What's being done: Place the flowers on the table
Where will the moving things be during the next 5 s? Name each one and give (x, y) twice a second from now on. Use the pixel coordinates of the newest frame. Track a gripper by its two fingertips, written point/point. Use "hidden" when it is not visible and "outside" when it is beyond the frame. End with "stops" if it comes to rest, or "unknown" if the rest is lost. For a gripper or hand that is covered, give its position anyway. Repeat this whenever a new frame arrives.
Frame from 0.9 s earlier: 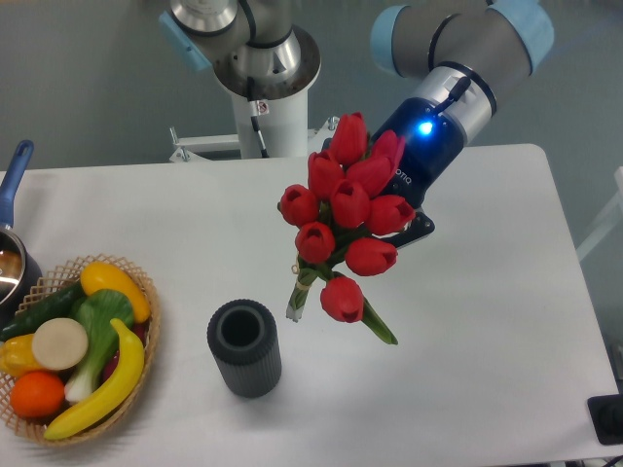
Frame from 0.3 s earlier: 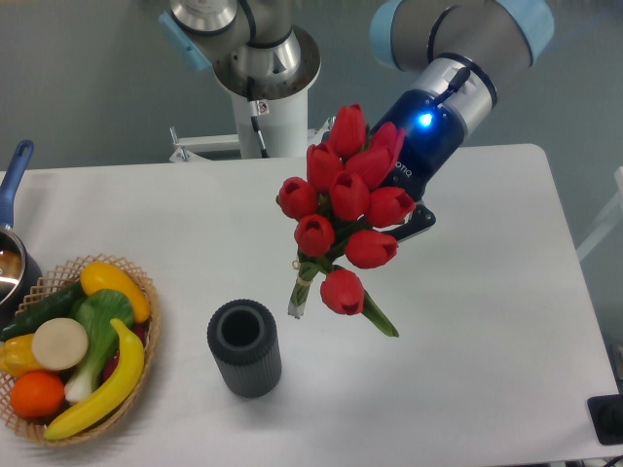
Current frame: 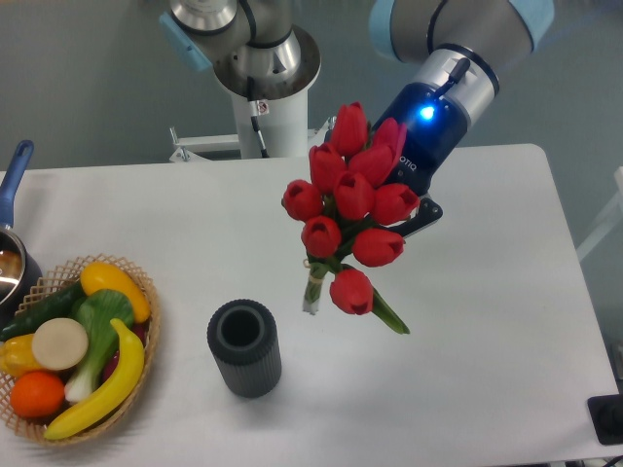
red tulip bouquet: (349, 211) (370, 223) (385, 241) (395, 263) (403, 269) (389, 280) (376, 290) (371, 298) (366, 301) stops
gripper: (338, 260)/(310, 238) (370, 261)/(340, 247) (395, 268)/(366, 260) (417, 256)/(392, 252) (424, 257)/(401, 253) (399, 276)/(379, 271) (389, 283)/(370, 277) (390, 287)/(366, 279) (402, 288)/(361, 273) (453, 265)/(404, 244) (496, 233)/(448, 208)

